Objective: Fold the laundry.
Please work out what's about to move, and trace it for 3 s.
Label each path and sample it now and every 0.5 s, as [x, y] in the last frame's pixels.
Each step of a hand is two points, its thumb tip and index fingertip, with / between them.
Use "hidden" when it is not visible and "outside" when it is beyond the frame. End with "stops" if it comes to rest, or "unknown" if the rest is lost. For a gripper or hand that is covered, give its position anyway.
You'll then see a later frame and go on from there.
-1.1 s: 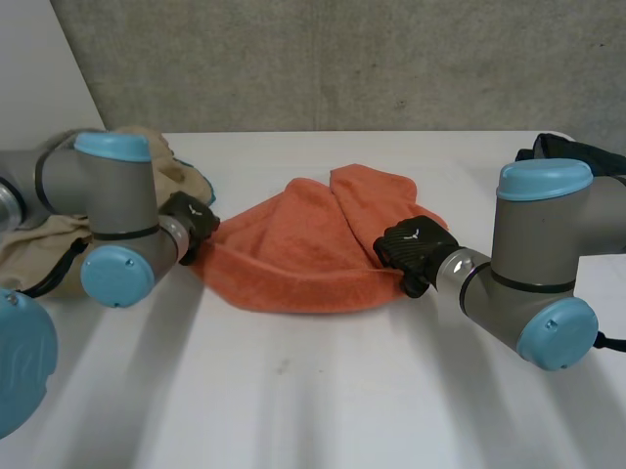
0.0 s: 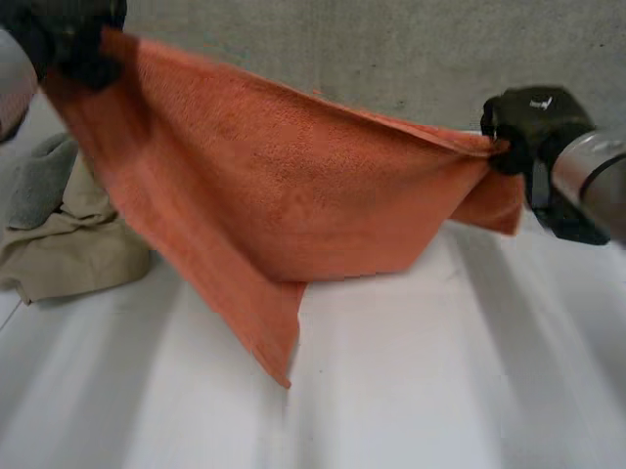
orange towel: [261, 193] [309, 219] [330, 110] [331, 202] [346, 246] [372, 248] [330, 29]
left black robot hand: [116, 71]/[110, 39] [173, 121]/[181, 107] [162, 102]/[158, 86] [147, 171]/[150, 154] [113, 267]/[129, 246] [165, 156]/[179, 137] [136, 13]/[138, 0]
right black robot hand: [492, 161]/[493, 141] [484, 149]/[471, 129] [482, 140]/[474, 117] [481, 250]/[482, 212] [591, 314]/[571, 301] [587, 199]/[557, 185] [584, 63]/[577, 36]

